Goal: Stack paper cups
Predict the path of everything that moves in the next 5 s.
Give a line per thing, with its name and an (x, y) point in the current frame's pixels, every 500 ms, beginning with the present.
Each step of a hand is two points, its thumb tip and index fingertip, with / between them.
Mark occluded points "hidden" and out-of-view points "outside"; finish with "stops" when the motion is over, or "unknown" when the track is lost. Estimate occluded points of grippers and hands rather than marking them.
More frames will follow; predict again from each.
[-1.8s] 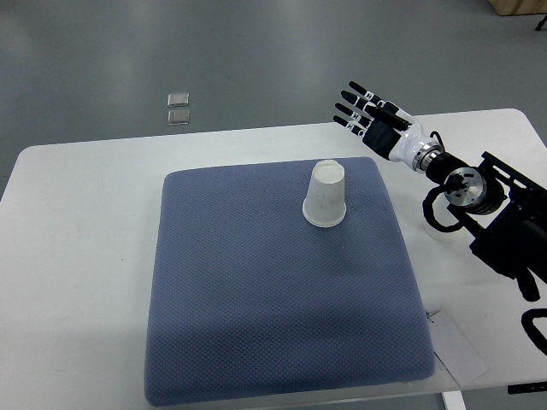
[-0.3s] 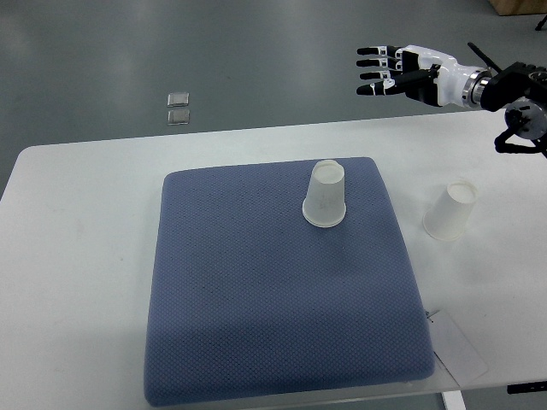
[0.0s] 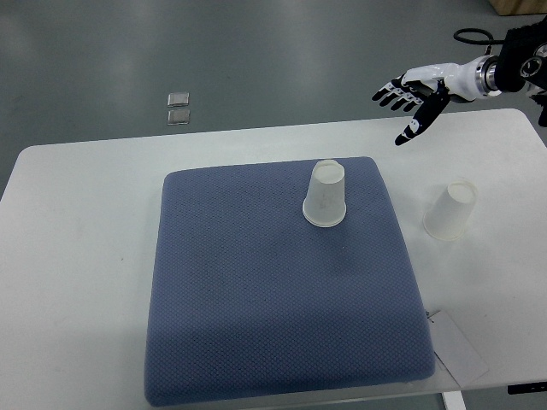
black and white robot hand: (397, 143)/(373, 98) (485, 137)/(448, 97) (522, 127)/(477, 84) (519, 161)/(475, 121) (504, 181)/(466, 140) (485, 197)/(455, 155) (474, 207)/(447, 164) (469, 213)/(442, 171) (466, 216)/(440, 176) (464, 219)/(440, 184) (461, 215)/(441, 187)

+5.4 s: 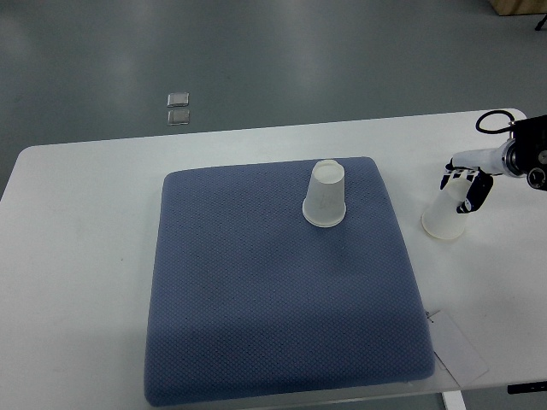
white paper cup: (448, 209) (466, 162) (475, 110) (417, 106) (365, 118) (336, 132) (323, 141) (326, 147) (327, 153) (327, 169) (326, 185)
black and white robot hand: (458, 211)/(442, 188) (479, 162)/(458, 139) (494, 109)/(467, 85) (436, 104)/(407, 81) (381, 115)/(352, 94) (349, 129)/(321, 110) (336, 138)/(308, 119) (339, 143)/(312, 125) (340, 150)/(313, 131) (342, 154)/(313, 133) (343, 150)/(314, 127)

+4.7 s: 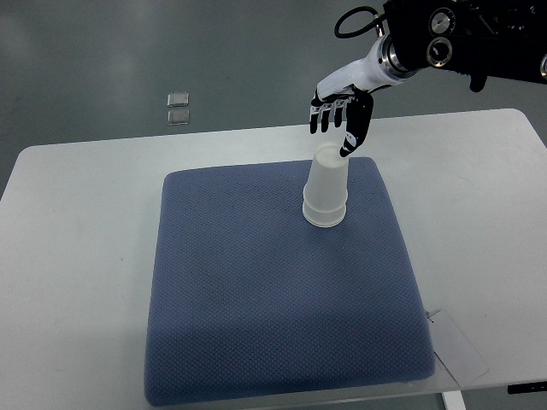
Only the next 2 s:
white paper cup: (327, 179) (326, 190) stops
black and white robot hand: (343, 155)/(313, 132) (344, 146)/(315, 123) (336, 97)/(322, 66) (347, 68)/(338, 35) (384, 69)/(368, 42)

